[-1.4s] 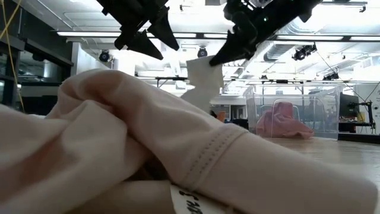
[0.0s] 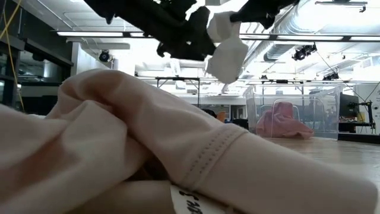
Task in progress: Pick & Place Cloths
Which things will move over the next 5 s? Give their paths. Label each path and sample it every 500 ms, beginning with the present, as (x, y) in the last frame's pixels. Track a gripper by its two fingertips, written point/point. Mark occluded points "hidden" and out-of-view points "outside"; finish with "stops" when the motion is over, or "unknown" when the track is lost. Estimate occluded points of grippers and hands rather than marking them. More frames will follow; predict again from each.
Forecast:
white sock: (227, 49) (229, 48) (231, 46) (233, 45) (227, 49) (225, 48) (222, 59) (205, 76) (191, 89) hidden hidden
robot's left gripper: (205, 58)/(219, 53) (215, 47)/(228, 42) (208, 45)/(223, 40) (220, 31)/(234, 20) (226, 25)/(236, 14) (228, 22)/(228, 22) (217, 40)/(217, 40) (197, 60)/(197, 60) (188, 72)/(188, 72) (194, 96)/(194, 96) (191, 123)/(191, 123)
robot's right gripper: (232, 20)/(232, 20) (232, 18)/(232, 18) (232, 6)/(232, 6) (233, 4)/(233, 4) (229, 18)/(229, 18) (229, 18)/(229, 18) (243, 9)/(242, 18) (259, 11)/(259, 22) (261, 15)/(260, 25) (263, 17)/(262, 27) (266, 22)/(264, 31)

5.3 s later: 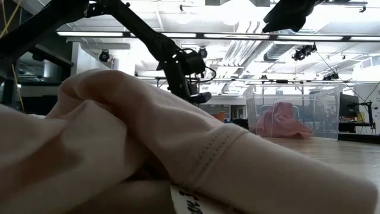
robot's left gripper: (191, 125)/(192, 125) (187, 111)/(201, 109) (187, 102)/(196, 101) (191, 111)/(192, 111) (191, 114)/(191, 114) (180, 89)/(181, 89) (160, 79)/(163, 81) (135, 91)/(139, 96) (125, 115)/(115, 119) (116, 141)/(108, 146) (115, 146)/(114, 146)
robot's right gripper: (266, 22)/(265, 31) (266, 23)/(265, 32) (268, 24)/(266, 34) (267, 25)/(266, 34) (266, 30)/(265, 38) (270, 34)/(269, 42) (274, 38)/(273, 46) (279, 34)/(276, 43) (282, 31)/(278, 41) stops

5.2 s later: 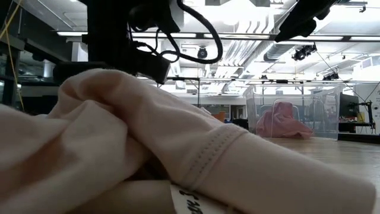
white cloth: (84, 132) (133, 100) (172, 74) hidden hidden hidden hidden hidden hidden hidden hidden
pale pink garment with tag: hidden hidden (83, 120) (82, 124) (81, 128) (80, 130) (80, 130) (80, 131) (82, 126) (114, 93) (161, 51)
robot's left gripper: (114, 141)/(114, 141) (154, 77)/(154, 77) (171, 47)/(171, 47) (163, 64)/(162, 64) (129, 63)/(110, 52) (119, 90)/(92, 89) (115, 104)/(94, 109) (107, 122)/(94, 126) (92, 124)/(91, 124) (105, 66)/(105, 66) (162, 26)/(162, 26)
robot's right gripper: (282, 31)/(278, 41) (282, 31)/(278, 41) (282, 31)/(278, 41) (282, 31)/(278, 41) (287, 45)/(281, 55) (284, 42)/(278, 52) (284, 42)/(278, 52) (284, 42)/(278, 52) (284, 42)/(279, 52) (284, 42)/(279, 52) (275, 10)/(264, 25)

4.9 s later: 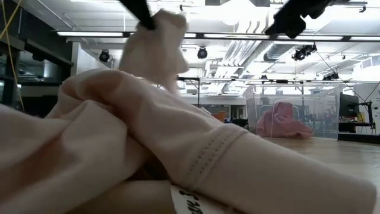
pale pink garment with tag: (154, 53) (185, 42) (191, 40) (195, 39) (205, 41) (212, 48) (232, 53) (260, 57) (278, 58) (276, 53) (262, 37)
clear plastic bin: (293, 112) (293, 112) (293, 112) (293, 112) (293, 112) (293, 112) (293, 112) (293, 112) (296, 111) (303, 110) (303, 111)
robot's left gripper: (153, 30)/(153, 30) (180, 22)/(180, 22) (184, 20)/(185, 20) (190, 17)/(190, 17) (211, 0)/(211, 0) outside (195, 7)/(205, 9) (185, 17)/(196, 18) (184, 17)/(196, 18) stops
robot's right gripper: (277, 20)/(268, 33) outside/(249, 10) (235, 3)/(228, 10) (217, 12)/(212, 21) (210, 16)/(204, 24) (209, 22)/(208, 23) (227, 52)/(227, 52) (268, 52)/(268, 52) (296, 54)/(296, 53) (285, 47)/(286, 46) (261, 35)/(262, 35)

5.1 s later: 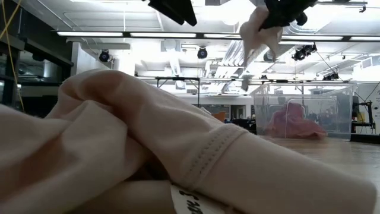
pale pink garment with tag: (260, 34) (281, 48) (285, 67) (288, 88) (291, 99) (293, 103) (295, 106) stops
robot's left gripper: (183, 23)/(194, 24) (182, 25)/(193, 27) (183, 25)/(194, 26) (182, 25)/(194, 26) (182, 26)/(193, 27) (182, 26)/(193, 27) (182, 26)/(193, 27) (177, 30)/(187, 32) (159, 72)/(168, 73) (174, 93)/(195, 85) (178, 127)/(200, 121)
robot's right gripper: (261, 31)/(262, 31) (283, 40)/(283, 40) (292, 58)/(292, 57) (288, 83)/(288, 83) (293, 92)/(295, 92) (288, 90)/(295, 88) (288, 77)/(298, 76) (289, 76)/(299, 75) (288, 58)/(296, 62) (287, 48)/(294, 54) (289, 48)/(296, 53)

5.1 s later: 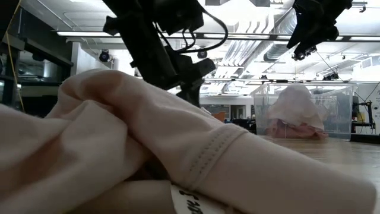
white cloth: hidden hidden (199, 119) (213, 80) (224, 54) (226, 51) (236, 46) (240, 41) (245, 44) (250, 48) (255, 52)
robot's left gripper: (177, 130)/(199, 125) (182, 137)/(196, 134) (198, 120)/(198, 120) (227, 50)/(227, 50) (230, 26)/(230, 26) (235, 19)/(236, 19) (246, 14)/(246, 14) outside (262, 1)/(262, 1) (255, 5)/outside (223, 1)/outside
robot's right gripper: (290, 48)/(296, 53) (290, 48)/(296, 53) (287, 42)/(292, 49) (275, 26)/(272, 36) (264, 12)/(262, 22) (255, 32)/(255, 36) (246, 24)/(249, 29) (245, 14)/(244, 21) (244, 29)/(244, 29) (244, 39)/(244, 39) (250, 43)/(251, 43)

